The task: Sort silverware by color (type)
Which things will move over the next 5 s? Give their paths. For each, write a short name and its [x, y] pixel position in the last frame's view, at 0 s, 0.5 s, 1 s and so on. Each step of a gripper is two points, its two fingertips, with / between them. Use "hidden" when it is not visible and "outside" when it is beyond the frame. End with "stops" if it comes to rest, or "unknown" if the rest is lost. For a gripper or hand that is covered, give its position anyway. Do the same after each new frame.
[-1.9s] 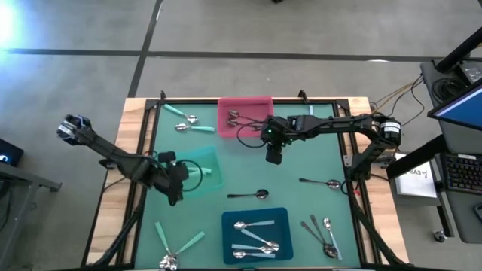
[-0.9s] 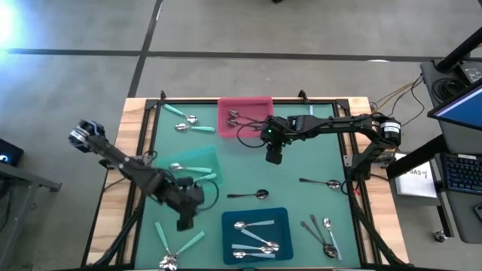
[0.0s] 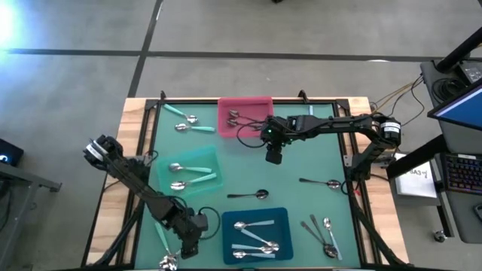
green-handled spoon: [183, 249] [183, 249] [183, 249] [180, 246] [181, 244] [182, 241] [182, 241] [182, 241] [185, 238] [195, 228] [201, 218]
green-handled spoon: [166, 245] [166, 245] [166, 245] [167, 243] [172, 244] [173, 245] [173, 244] [173, 244] [177, 240] [182, 231] [181, 226]
robot's left gripper: [196, 241]/[196, 246] [195, 237]/[195, 243] [194, 236]/[195, 242] [193, 236]/[193, 238] [194, 237]/[194, 237] [194, 236]/[194, 237] [191, 236]/[192, 240] [191, 234]/[192, 237] [192, 235]/[193, 237] [203, 224]/[203, 226] [211, 211]/[211, 213]

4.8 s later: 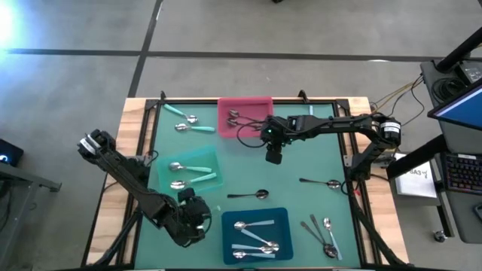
green-handled spoon: [202, 219] [199, 217] [190, 188] [187, 172] [189, 166] stops
robot's left gripper: [209, 213]/[210, 215] [212, 211]/[212, 213] [202, 180]/[203, 182] [184, 162]/[188, 168] [194, 162]/[197, 168] [185, 158]/[187, 164] [185, 159]/[186, 164] [191, 160]/[192, 166] [190, 157]/[190, 162] [186, 149]/[187, 155] [186, 149]/[187, 155]
robot's right gripper: [267, 147]/[268, 141] [267, 147]/[268, 142] [267, 147]/[268, 141] [267, 147]/[268, 141] [267, 147]/[268, 142] [264, 145]/[265, 140] [257, 142]/[260, 137] [289, 128]/[293, 123] [300, 127]/[304, 123] [300, 130]/[303, 126] [305, 128]/[308, 124]

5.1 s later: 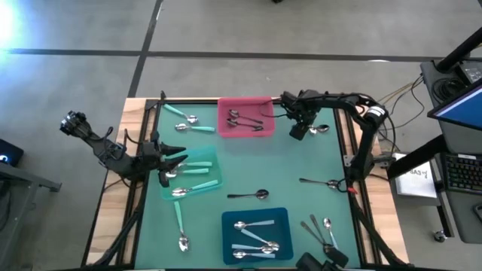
dark metal spoon: [311, 125] [311, 125] [302, 120] [287, 112] [272, 103] [259, 109] [252, 116] stops
robot's left gripper: [186, 149]/[187, 155] [186, 149]/[187, 155] [186, 149]/[187, 155] [186, 149]/[187, 155] [186, 149]/[187, 155] [186, 150]/[187, 155] [185, 150]/[187, 155] [186, 150]/[187, 156] [181, 147]/[182, 153] [177, 144]/[178, 149] [177, 144]/[178, 149]
robot's right gripper: [305, 129]/[307, 124] [303, 129]/[306, 125] [304, 129]/[304, 128] [303, 122]/[303, 121] [270, 102]/[270, 102] [251, 104]/[252, 104] [259, 112]/[262, 108] [294, 122]/[299, 118] [308, 130]/[314, 128] [310, 127]/[315, 126] [309, 129]/[311, 128]

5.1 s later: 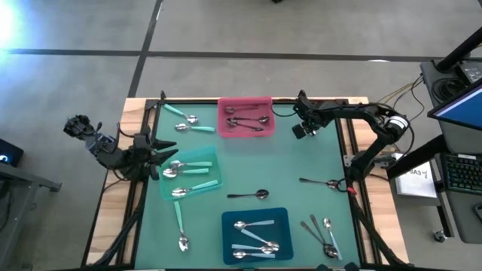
blue-handled spoon: [313, 123] [293, 146] [273, 170] [262, 205] [257, 219] [252, 229] stops
dark metal spoon: [321, 183] [321, 183] [321, 183] [321, 183] [321, 183] [321, 183] [321, 183] [321, 183] [314, 181] [276, 147] [264, 108]
robot's right gripper: [309, 130]/[311, 129] [303, 129]/[303, 129] [276, 156]/[276, 156] [270, 209]/[270, 209] [265, 218]/[265, 215] [301, 188]/[303, 185] [316, 184]/[318, 181] [317, 184]/[319, 181] [316, 182]/[316, 182] [273, 145]/[273, 145] [263, 106]/[263, 106]

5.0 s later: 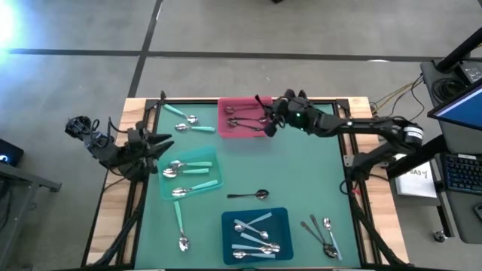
dark metal spoon: [264, 108] [254, 108] [245, 111] stops
dark metal spoon: [319, 239] [319, 239] [319, 239] [319, 239] [319, 239] [319, 239] [319, 239] [319, 238] [301, 215] [286, 192] [275, 167]
robot's right gripper: [263, 106]/[263, 106] [258, 101]/[260, 99] [277, 136]/[280, 133] [290, 183]/[293, 180] [304, 222]/[307, 219] [311, 234]/[314, 230] [313, 232]/[315, 230] [311, 228]/[312, 228] [295, 208]/[295, 208] [287, 189]/[287, 189] [278, 163]/[278, 163]

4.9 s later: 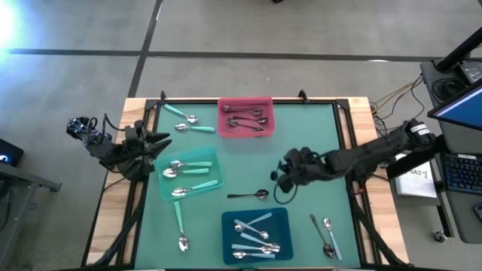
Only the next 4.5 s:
dark metal spoon: [277, 170] [269, 154] [270, 153] [270, 153] [270, 153] [270, 153] [270, 153] [272, 154] [264, 151] [251, 133]
robot's right gripper: [280, 168]/[280, 168] [274, 147]/[274, 147] [272, 145]/[272, 145] [277, 156]/[279, 151] [269, 160]/[268, 154] [270, 153]/[269, 147] [268, 158]/[267, 152] [270, 157]/[269, 156] [264, 155]/[264, 155] [242, 131]/[242, 131]

